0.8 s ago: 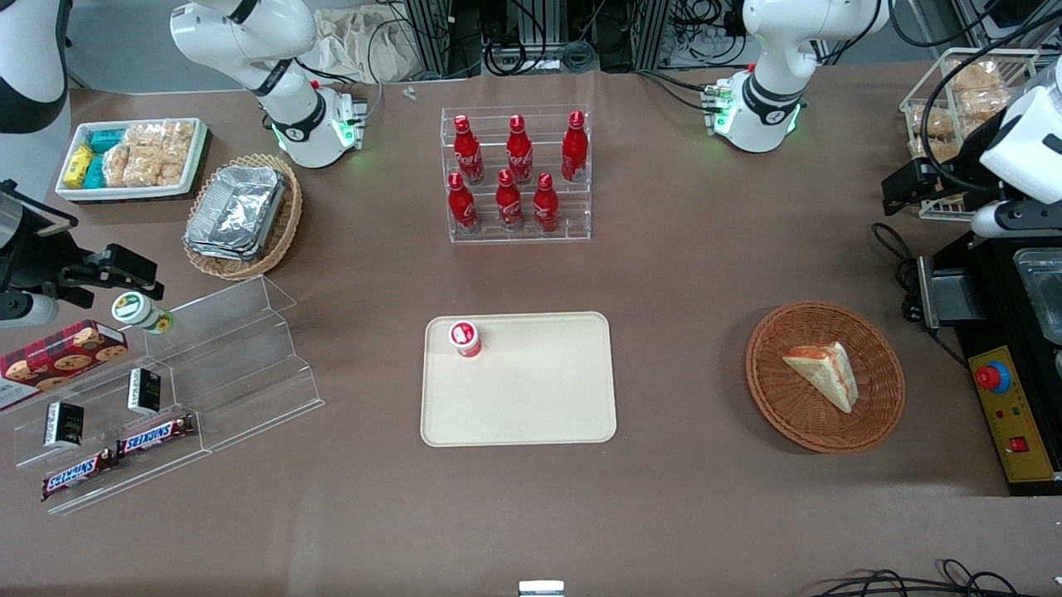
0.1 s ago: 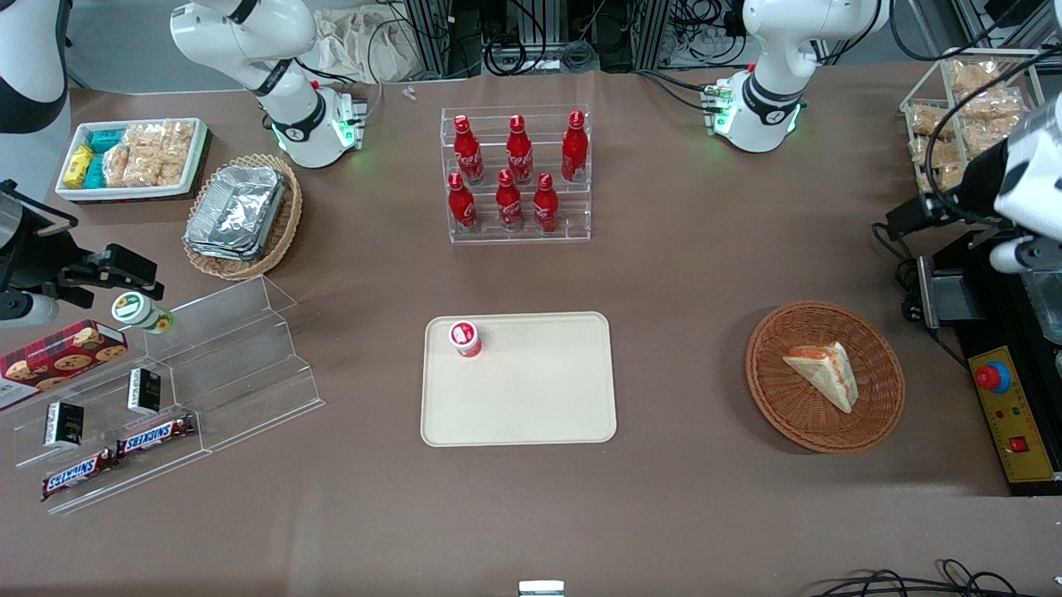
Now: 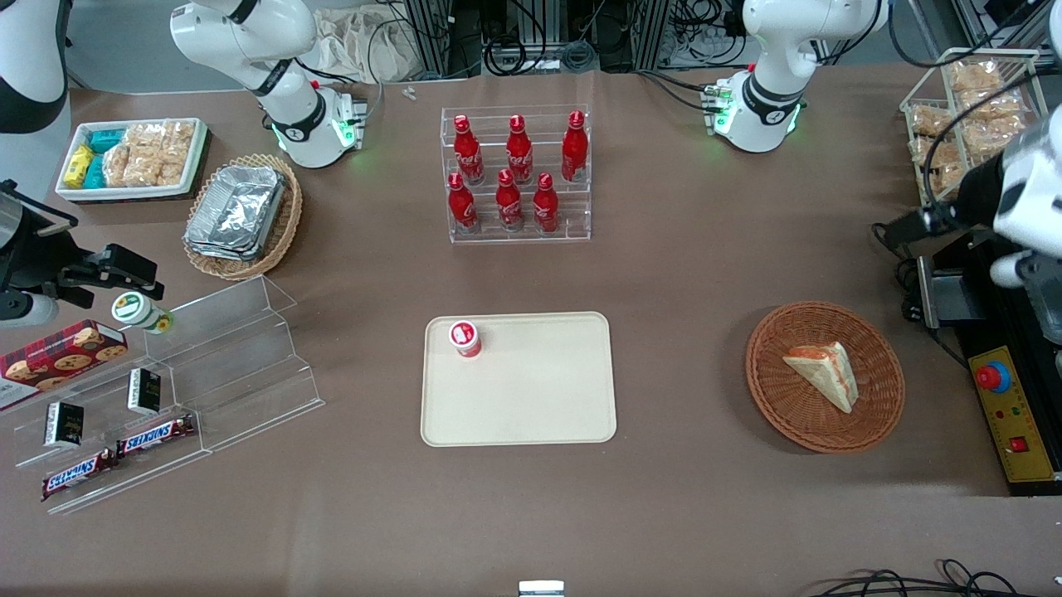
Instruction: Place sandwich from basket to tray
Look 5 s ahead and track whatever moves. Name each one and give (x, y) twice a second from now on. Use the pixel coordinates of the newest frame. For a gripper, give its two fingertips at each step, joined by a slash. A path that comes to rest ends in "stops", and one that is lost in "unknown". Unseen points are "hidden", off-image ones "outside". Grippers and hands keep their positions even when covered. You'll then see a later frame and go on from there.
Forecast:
triangular wrapped sandwich: (826, 371) (826, 371) (826, 371) (826, 371) (804, 362) (745, 337) (687, 322) (634, 345) (590, 364) stops
gripper: (889, 249)/(952, 229) (879, 350)/(919, 315) (835, 375)/(865, 343) (823, 378)/(849, 345) (823, 373)/(835, 358) (808, 311)/(818, 308) (664, 296)/(674, 295) (605, 321)/(615, 321) (587, 349)/(596, 349) (581, 363)/(611, 362) (635, 331)/(691, 324)

